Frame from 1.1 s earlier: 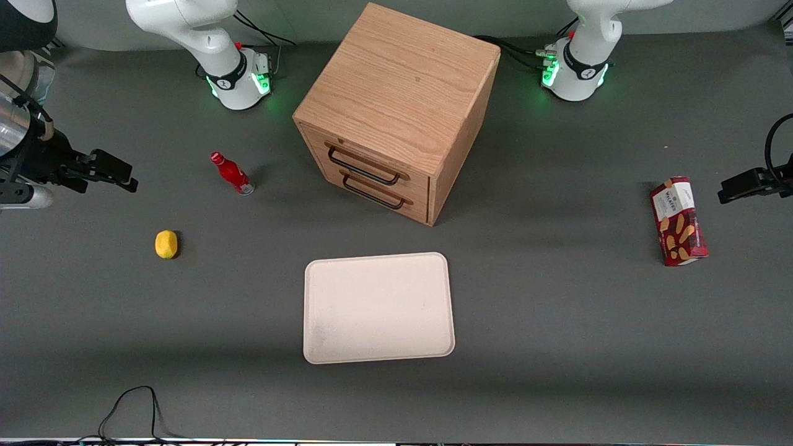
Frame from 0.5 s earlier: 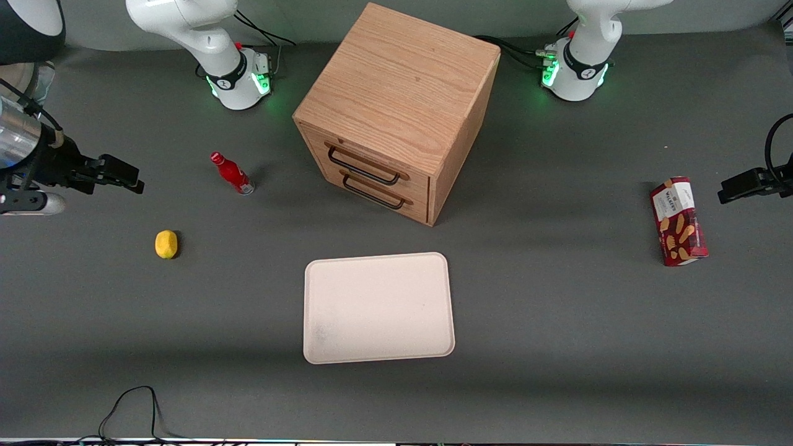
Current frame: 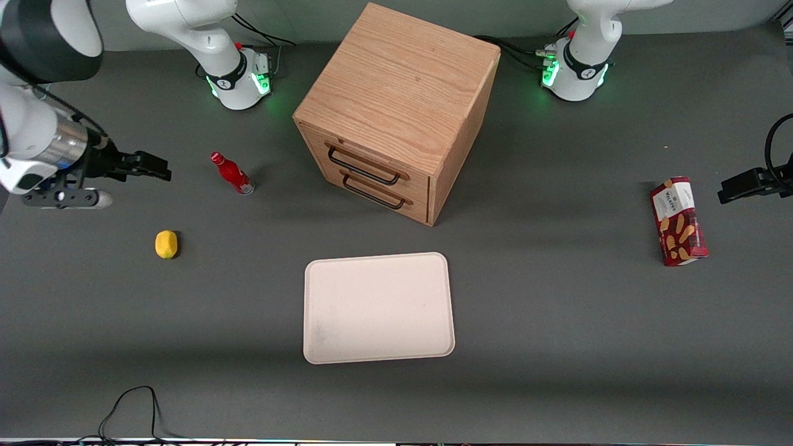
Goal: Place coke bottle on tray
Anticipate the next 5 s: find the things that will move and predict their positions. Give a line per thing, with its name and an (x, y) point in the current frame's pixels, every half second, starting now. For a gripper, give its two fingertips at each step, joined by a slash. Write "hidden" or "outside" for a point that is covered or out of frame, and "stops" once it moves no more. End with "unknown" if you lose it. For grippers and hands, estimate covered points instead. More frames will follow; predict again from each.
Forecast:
red coke bottle: (232, 173) (232, 173) (232, 173) (232, 173) (233, 174) (234, 175) (226, 180) (216, 188) (195, 201) (203, 226) (249, 264)
gripper: (126, 177)/(167, 177) (178, 160)/(214, 157) (199, 162)/(232, 159) (205, 162)/(237, 159) (209, 163)/(237, 161) (218, 164)/(230, 163) (216, 164)/(227, 163) (196, 175)/(209, 174) (169, 185)/(184, 183) (176, 214)/(193, 211) (222, 253)/(238, 249)

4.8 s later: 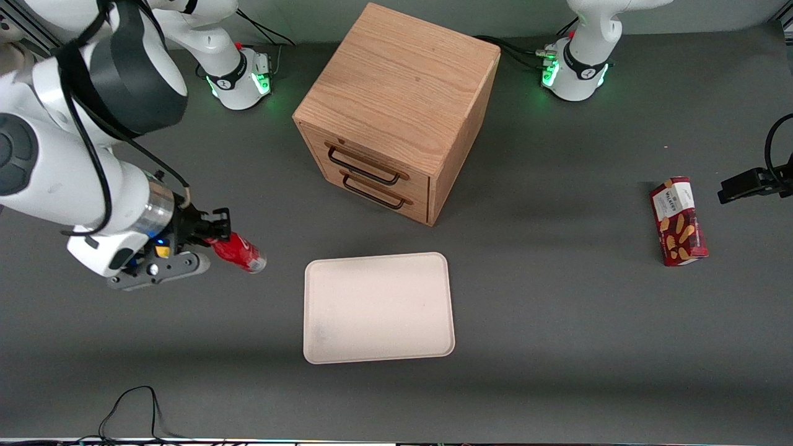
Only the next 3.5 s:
red coke bottle: (237, 251) (276, 292) (300, 333) (307, 340) stops
gripper: (210, 240)/(226, 237) (252, 281)/(267, 278) (277, 323)/(292, 321) (288, 335)/(302, 332) (293, 333)/(306, 330) (291, 333)/(309, 330) (279, 332)/(317, 327) (230, 304)/(272, 300)

